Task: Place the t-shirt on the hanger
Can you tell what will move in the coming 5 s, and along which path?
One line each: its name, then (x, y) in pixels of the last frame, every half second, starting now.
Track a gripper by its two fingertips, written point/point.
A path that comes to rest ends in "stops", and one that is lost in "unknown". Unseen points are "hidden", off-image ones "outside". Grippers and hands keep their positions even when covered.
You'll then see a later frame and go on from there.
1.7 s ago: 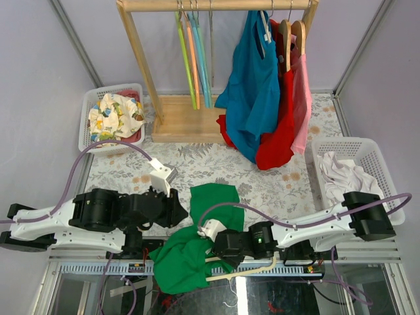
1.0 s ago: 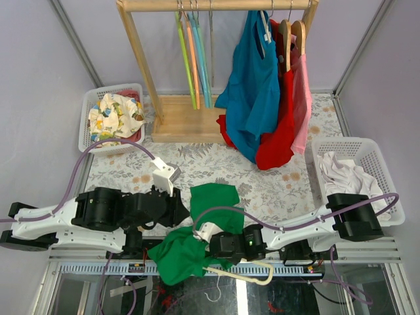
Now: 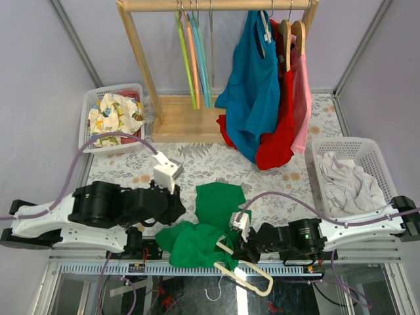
green t-shirt: (205, 230) (211, 222) (209, 209) (203, 200) (202, 203) (202, 213) (202, 216) (203, 220) (203, 222) (204, 225) (204, 228)
cream hanger with metal hook: (228, 259) (232, 246) (222, 225) (218, 213) (222, 216) (225, 226) (227, 228) (229, 230) (230, 231) (228, 225) (221, 209)
robot's left gripper: (183, 208)/(185, 210) (185, 200)/(187, 203) (184, 184)/(186, 186) (174, 179)/(177, 182) (182, 187)/(186, 192) (199, 207)/(201, 217) (212, 216)/(213, 228) (219, 221)/(220, 232) (221, 223)/(221, 228) (218, 218)/(219, 221) (209, 212)/(209, 213)
robot's right gripper: (233, 256)/(233, 256) (240, 248)/(240, 248) (230, 225)/(230, 225) (226, 205)/(226, 205) (227, 222)/(227, 222) (230, 229)/(230, 229) (232, 232)/(232, 232) (233, 233)/(233, 233) (234, 234)/(234, 234) (231, 230)/(230, 228) (229, 196)/(233, 194)

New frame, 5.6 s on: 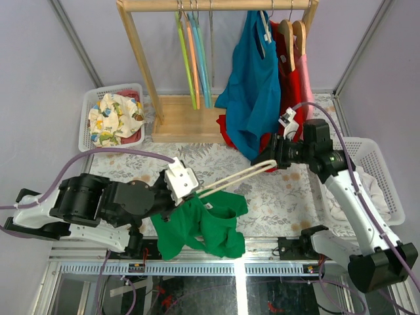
green t-shirt: (200, 224) (196, 220) (191, 218) (189, 216) (191, 217) (195, 217) (196, 217) (198, 215) (207, 207) (221, 202) (226, 197)
cream hanger with metal hook: (209, 190) (202, 181) (192, 176) (187, 173) (195, 176) (201, 179) (203, 179) (205, 180) (209, 183) (217, 187) (223, 184)
robot's left gripper: (195, 194)/(195, 194) (187, 185)/(187, 186) (182, 183)/(182, 184) (168, 180)/(168, 180) (180, 183)/(180, 184) (187, 185)/(187, 185) (189, 184)/(189, 185) (190, 186)/(190, 187) (192, 190)/(192, 191) (200, 196)/(200, 197) (207, 195)/(207, 196)
robot's right gripper: (252, 164)/(259, 164) (241, 185)/(247, 187) (229, 192)/(236, 193) (223, 199)/(232, 202) (215, 202)/(224, 204) (216, 208)/(225, 210) (221, 218)/(224, 219) (233, 194)/(233, 194) (261, 170)/(261, 170) (274, 156)/(274, 156) (282, 146)/(282, 146)

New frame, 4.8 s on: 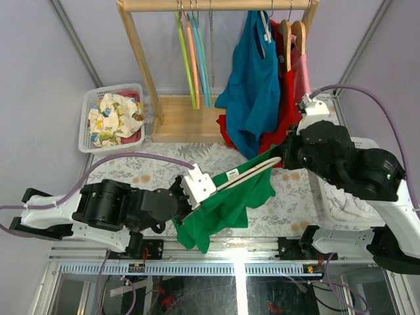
green t-shirt: (224, 199) (228, 195) (239, 192) (241, 190) (236, 190) (231, 190) (225, 189) (223, 191) (221, 193) (221, 198) (221, 204)
cream hanger with metal hook: (220, 188) (225, 179) (234, 176) (237, 173) (236, 174) (229, 175) (221, 176) (220, 179) (219, 183) (221, 189) (223, 196)
robot's left gripper: (204, 198)/(205, 198) (206, 190)/(206, 190) (212, 191)/(213, 191) (216, 187)/(216, 187) (217, 183)/(218, 183) (218, 176)/(218, 176) (210, 170)/(211, 171) (212, 177)/(212, 177) (208, 182)/(209, 182) (208, 191)/(208, 191) (209, 196)/(209, 197)
robot's right gripper: (277, 149)/(277, 149) (286, 151)/(286, 151) (287, 142)/(287, 142) (285, 141)/(285, 141) (264, 154)/(264, 154) (245, 158)/(245, 158) (234, 166)/(239, 162) (231, 177)/(241, 167) (245, 169)/(256, 158) (250, 178)/(261, 164) (249, 192)/(258, 175)

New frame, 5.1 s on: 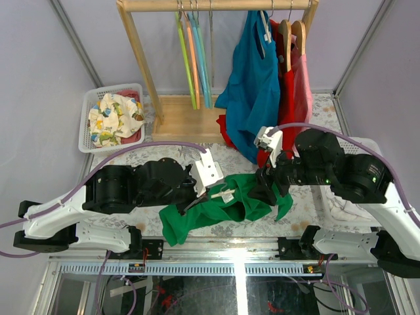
green t-shirt: (221, 205) (228, 205) (237, 205) (241, 180) (243, 161) (244, 157) (245, 164) (249, 165) (250, 166) (248, 168) (245, 170)
cream hanger with metal hook: (223, 198) (225, 191) (228, 184) (244, 161) (253, 139) (255, 135) (255, 143) (258, 146) (260, 147) (259, 149) (250, 147)
robot's left gripper: (209, 197)/(209, 198) (210, 196)/(210, 197) (215, 173)/(217, 175) (192, 137)/(203, 147) (144, 132)/(161, 139) (158, 131)/(181, 144) (169, 124)/(191, 136) (172, 126)/(188, 135) (187, 133)/(188, 134) (176, 114)/(176, 114) (159, 96)/(159, 96)
robot's right gripper: (248, 194)/(257, 176) (248, 199)/(254, 183) (253, 188)/(253, 188) (269, 172)/(269, 172) (291, 150)/(291, 150) (283, 151)/(283, 151) (282, 158)/(282, 158) (286, 161)/(286, 161) (286, 162)/(286, 162) (286, 165)/(286, 165) (277, 162)/(277, 162)

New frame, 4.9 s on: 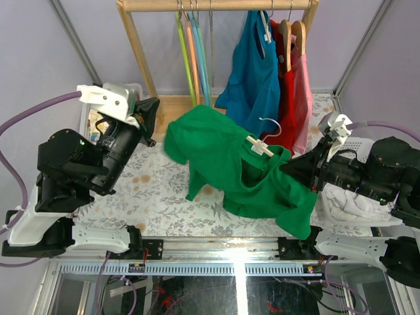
green t-shirt: (244, 170) (250, 171) (259, 175) (262, 178) (262, 181) (262, 182) (262, 182) (253, 179) (245, 175) (247, 178) (250, 188)
cream hanger with metal hook: (252, 148) (252, 147) (261, 148) (269, 153) (269, 156) (270, 158) (270, 158) (264, 159) (261, 159) (259, 159) (251, 165)
robot's left gripper: (160, 99)/(160, 99) (150, 114)/(164, 120) (159, 146)/(181, 157) (179, 136)/(199, 147) (199, 140)/(212, 153) (193, 135)/(206, 148) (204, 136)/(204, 136) (183, 112)/(183, 112) (171, 102)/(171, 102) (161, 100)/(161, 100) (142, 99)/(159, 101)
robot's right gripper: (280, 163)/(280, 163) (279, 160)/(279, 160) (290, 164)/(290, 164) (299, 171)/(299, 171) (296, 174)/(296, 174) (297, 175)/(297, 175) (297, 174)/(297, 174) (292, 176)/(292, 176) (289, 174)/(289, 174) (288, 176)/(288, 176) (281, 175)/(281, 175)

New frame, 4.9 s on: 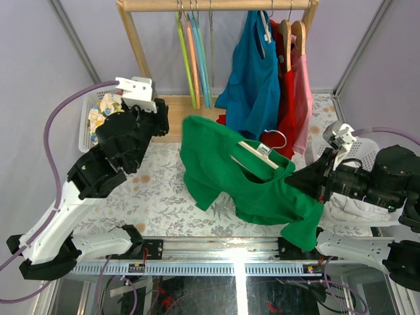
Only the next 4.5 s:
green t-shirt: (251, 183) (247, 201) (242, 215) (240, 214) (238, 213) (236, 212) (234, 211) (231, 208) (227, 204) (220, 209)
cream hanger with metal hook: (255, 159) (241, 185) (229, 208) (227, 209) (225, 207) (224, 206) (222, 205) (220, 200) (216, 194) (211, 194)
robot's left gripper: (151, 103)/(164, 105) (155, 105)/(173, 115) (175, 157)/(186, 174) (187, 174)/(194, 190) (193, 181)/(199, 198) (196, 187)/(200, 204) (200, 193)/(202, 205) (202, 194)/(203, 202) (196, 177)/(199, 186) (192, 169)/(195, 178)
robot's right gripper: (285, 176)/(285, 176) (269, 184)/(269, 184) (259, 210)/(259, 210) (258, 208)/(258, 208) (258, 207)/(258, 207) (258, 206)/(258, 206) (256, 204)/(256, 204) (255, 202)/(255, 202) (252, 193)/(253, 186) (254, 187)/(257, 170)

